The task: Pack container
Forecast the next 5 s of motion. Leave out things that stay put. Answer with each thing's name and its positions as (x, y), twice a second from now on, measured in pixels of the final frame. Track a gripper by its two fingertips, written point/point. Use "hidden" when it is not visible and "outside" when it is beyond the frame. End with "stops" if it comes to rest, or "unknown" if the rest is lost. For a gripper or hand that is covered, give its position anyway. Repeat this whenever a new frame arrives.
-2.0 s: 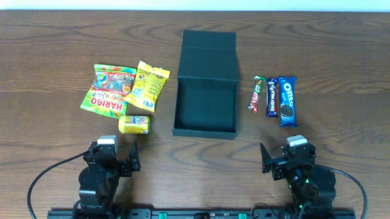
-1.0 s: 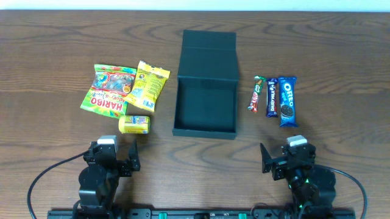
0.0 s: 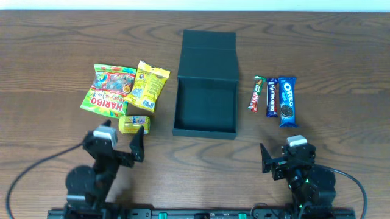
green Haribo candy bag: (109, 91) (109, 91) (109, 91) (111, 90) (113, 88) (110, 92) (107, 97) (106, 99) (104, 96) (102, 94) (136, 90)
yellow snack bag: (147, 86) (147, 86) (147, 86) (145, 88) (142, 90) (138, 92) stops
robot's left gripper: (110, 122)/(141, 128) (102, 69)/(135, 77) (91, 74)/(120, 79) (102, 93)/(125, 97) (108, 93)/(117, 95) (105, 84)/(108, 84) (88, 75)/(106, 77) (95, 92)/(116, 94) (100, 92)/(110, 93) (103, 92)/(104, 92) (119, 71)/(120, 71)

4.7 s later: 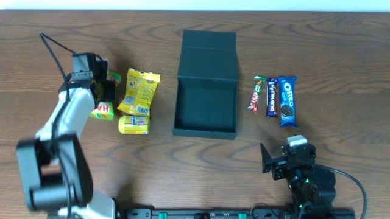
green Haribo candy bag: (102, 94) (159, 88) (180, 93) (191, 102) (198, 107) stops
blue Oreo pack: (288, 102) (288, 102) (288, 102) (288, 102) (288, 102) (288, 102) (288, 102) (288, 102) (291, 98) (293, 88) (263, 73)
robot's left gripper: (103, 89)/(104, 89) (156, 76)/(157, 76) (200, 99)/(201, 99) (192, 101)/(218, 99) (190, 94)/(218, 98) (185, 100)/(213, 106) (184, 99)/(212, 105) (184, 100)/(212, 106) (185, 98)/(212, 104) (148, 79)/(182, 85) (106, 77)/(138, 78)
robot's right gripper: (262, 145)/(293, 137) (262, 145)/(293, 137) (262, 145)/(293, 137) (262, 145)/(293, 137) (261, 136)/(292, 127) (261, 129)/(287, 122) (283, 94)/(314, 97) (283, 102)/(304, 104) (285, 103)/(297, 103) (284, 96)/(293, 96) (254, 75)/(264, 73)

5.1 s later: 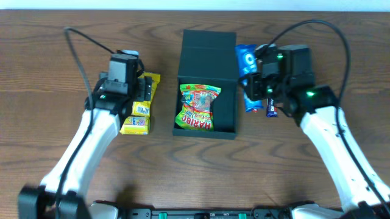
yellow snack bag: (140, 92) (141, 90) (142, 87) (141, 82) (153, 86) (174, 97) (195, 107) (199, 109) stops
blue Oreo pack: (249, 78) (234, 87) (224, 100) (224, 108) (226, 109) stops
robot's left gripper: (113, 79)/(143, 82) (133, 94)/(149, 99) (140, 90)/(141, 90) (138, 92)/(139, 92) (168, 85)/(169, 86) (199, 108)/(203, 108) (182, 95)/(212, 97) (104, 120)/(136, 108) (128, 142)/(141, 118) (131, 139)/(139, 117) (132, 132)/(139, 120)
robot's right gripper: (239, 81)/(250, 79) (220, 93)/(229, 92) (219, 95)/(229, 94) (209, 101)/(234, 102) (229, 86)/(259, 87) (261, 84)/(292, 91) (260, 84)/(291, 89) (247, 88)/(275, 90) (245, 91)/(273, 93) (245, 95)/(274, 98) (246, 96)/(274, 97)

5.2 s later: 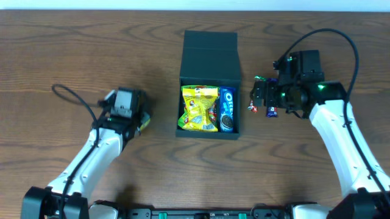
yellow Mentos bottle: (136, 118) (190, 103) hidden hidden (218, 112) stops
purple Dairy Milk bar: (272, 97) (272, 97) (272, 97) (272, 97) (272, 97) (272, 97) (275, 97) (261, 99) (232, 103) (233, 108) (233, 109)
robot's left gripper: (129, 120)/(140, 110) (187, 98)/(202, 101) (213, 110)/(226, 114) (204, 106)/(224, 111) (185, 83)/(215, 86) (148, 80)/(179, 78) stops
robot's right gripper: (252, 94)/(280, 97) (269, 92)/(297, 99) (270, 94)/(298, 101) (270, 95)/(298, 102) (270, 96)/(292, 102) (267, 102)/(280, 105) (273, 100)/(277, 101) (258, 92)/(260, 92) (231, 106)/(234, 106) (234, 97)/(251, 99) (248, 96)/(261, 100)

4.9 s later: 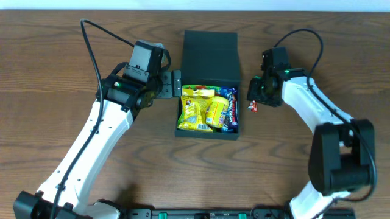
red and green KitKat bar: (257, 94) (257, 94) (250, 79) (225, 75) (205, 83) (206, 88) stops
robot's left gripper: (147, 81)/(178, 81) (147, 81)/(178, 81) (147, 81)/(178, 81) (128, 77)/(159, 74) (104, 75)/(134, 67) (108, 69)/(136, 63) (157, 64)/(158, 64) (181, 56)/(181, 56) (167, 57)/(167, 56) (181, 64)/(181, 64) (183, 54)/(183, 54)
robot's right gripper: (249, 95)/(263, 99) (252, 98)/(256, 99) (256, 82)/(259, 83) (226, 80)/(228, 78) (208, 88)/(208, 83) (214, 83)/(224, 65) (246, 64)/(246, 64) (237, 69)/(237, 69) (236, 71)/(236, 71) (235, 71)/(235, 71) (233, 62)/(233, 62)

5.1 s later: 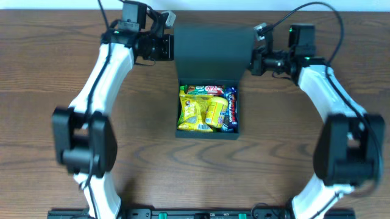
dark green box with hinged lid: (211, 80) (208, 108) stops
robot's left gripper: (184, 51)/(184, 51) (166, 61)/(166, 61) (149, 129)/(162, 135) (141, 142)/(166, 148) (118, 136)/(148, 146) (108, 140)/(138, 144) stops
robot's right gripper: (234, 58)/(234, 58) (258, 74)/(258, 74) (249, 156)/(268, 139) (246, 163)/(269, 145) (246, 163)/(269, 145) (246, 163)/(269, 145) (246, 163)/(269, 145) (261, 148)/(293, 136) stops

